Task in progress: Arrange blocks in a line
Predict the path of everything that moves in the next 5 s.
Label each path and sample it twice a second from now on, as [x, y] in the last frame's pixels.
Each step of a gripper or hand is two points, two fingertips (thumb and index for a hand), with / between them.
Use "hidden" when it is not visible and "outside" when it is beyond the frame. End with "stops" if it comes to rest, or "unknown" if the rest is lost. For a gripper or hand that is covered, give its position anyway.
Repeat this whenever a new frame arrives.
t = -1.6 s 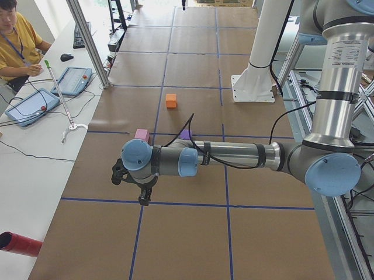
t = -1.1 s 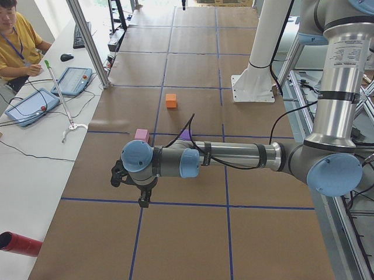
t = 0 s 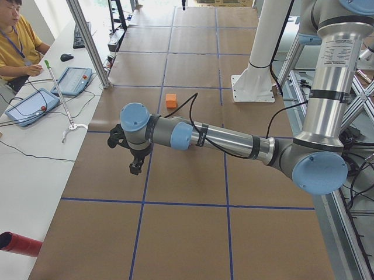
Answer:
human hand on the left: [39, 65]/[42, 67] [39, 65]/[42, 67] [39, 65]/[43, 67] [38, 62]/[41, 64] [36, 56]/[39, 58] [34, 50]/[37, 53] [31, 42]/[33, 44] [27, 33]/[29, 34] [24, 27]/[26, 27] [25, 28]/[27, 28] [25, 31]/[28, 32]
human hand on the right: outside outside outside outside outside [36, 51]/[38, 55] [33, 44]/[35, 47] [27, 33]/[29, 34] [24, 25]/[26, 25] [24, 26]/[26, 26] [24, 30]/[26, 29]
robot's left gripper: [139, 172]/[148, 153] [142, 127]/[148, 112] [156, 103]/[160, 90] [168, 97]/[171, 85] [170, 98]/[173, 86] [170, 98]/[173, 87] [168, 100]/[170, 89] [169, 101]/[170, 92] [172, 104]/[172, 94] [170, 106]/[171, 97] [170, 105]/[170, 98]

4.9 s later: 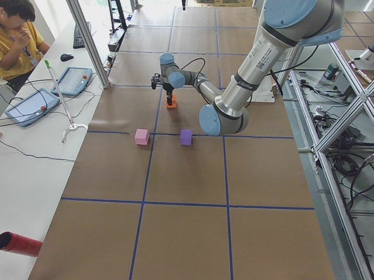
orange cube: [171, 101] [167, 99] [164, 101] [160, 119] [161, 126] [161, 133] [162, 137] [163, 136] stops
human hand on the left: [25, 31]/[28, 32] [26, 32]/[29, 32] [27, 32]/[30, 33] [28, 35]/[31, 37] [31, 38]/[34, 39] [34, 40]/[38, 41] [35, 42]/[40, 43] [34, 43]/[38, 44] [30, 47]/[35, 50] [28, 49]/[33, 53] [30, 47]/[35, 51]
human hand on the right: [24, 30]/[26, 29] [24, 30]/[27, 29] [24, 30]/[27, 30] [23, 31]/[25, 32] [28, 35]/[29, 35] [34, 38]/[32, 39] [37, 40]/[34, 41] [36, 41]/[33, 42] [34, 44]/[32, 47] [33, 45]/[31, 50] [33, 41]/[30, 45]
robot's left gripper: [170, 106]/[171, 98] [168, 99]/[168, 93] [161, 104]/[162, 98] [159, 124]/[160, 117] [161, 137]/[162, 130] [160, 143]/[162, 135] [161, 141]/[162, 134] [162, 140]/[163, 133] stops

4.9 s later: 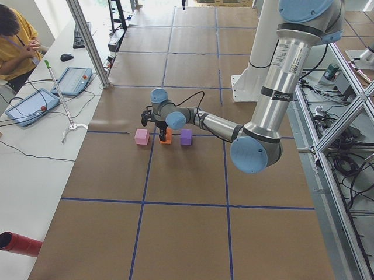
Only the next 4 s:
human hand on the left: [30, 47]/[35, 51] [30, 47]/[35, 51] [30, 47]/[35, 51] [30, 47]/[35, 51] [30, 46]/[35, 50] [31, 47]/[36, 51] [35, 51]/[39, 57] [40, 54]/[42, 64] [43, 57]/[44, 68]
robot's left gripper: [164, 141]/[165, 133] [163, 139]/[165, 126] [161, 128]/[163, 114] [152, 132]/[157, 118] [142, 161]/[150, 145] [139, 191]/[149, 172] [150, 200]/[156, 179] [152, 206]/[157, 184] [154, 211]/[159, 189]

